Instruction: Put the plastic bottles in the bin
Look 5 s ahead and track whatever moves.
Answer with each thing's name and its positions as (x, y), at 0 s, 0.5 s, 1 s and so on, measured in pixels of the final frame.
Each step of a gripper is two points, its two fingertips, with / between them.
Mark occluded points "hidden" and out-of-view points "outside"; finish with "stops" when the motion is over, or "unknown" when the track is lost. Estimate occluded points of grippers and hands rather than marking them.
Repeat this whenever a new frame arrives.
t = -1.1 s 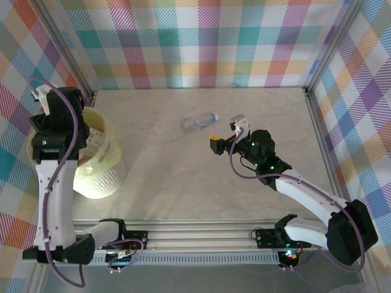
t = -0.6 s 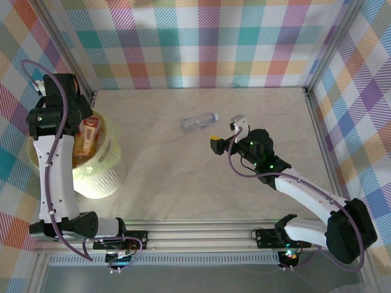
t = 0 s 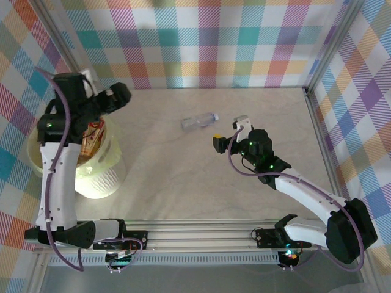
clear plastic bottle: (200, 121) (200, 121) (200, 121) (199, 121) (197, 124) (191, 124) (170, 114) (134, 95) hidden hidden hidden
robot's left gripper: (103, 103)/(125, 92) (178, 95)/(201, 97) (195, 101)/(213, 111) (194, 112)/(209, 122) (195, 120)/(205, 126) (186, 129)/(195, 133) (179, 112)/(189, 114) (135, 91)/(148, 92) (67, 96)/(81, 93) (43, 126)/(57, 119) (35, 140)/(56, 124)
robot's right gripper: (216, 135)/(236, 127) (226, 132)/(248, 130) (236, 133)/(259, 133) (237, 135)/(260, 135) (236, 136)/(259, 135) (226, 142)/(247, 134) (215, 144)/(233, 134) (211, 139)/(229, 131) (209, 137)/(227, 129) (207, 135)/(224, 127) (205, 131)/(222, 123)

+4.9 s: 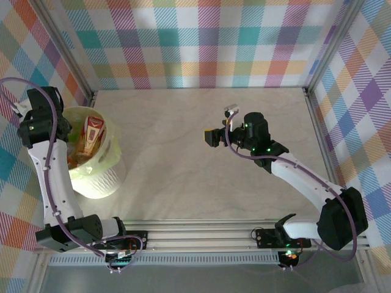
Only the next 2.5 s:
robot's left gripper: (34, 140)/(53, 126) (42, 135)/(66, 116) (72, 118)/(93, 101) (154, 111)/(174, 111) (157, 129)/(178, 133) (129, 141)/(150, 141)
robot's right gripper: (205, 131)/(222, 122) (205, 130)/(222, 122) (205, 129)/(223, 122) (228, 124)/(249, 123) (266, 134)/(288, 138) (259, 143)/(279, 144)

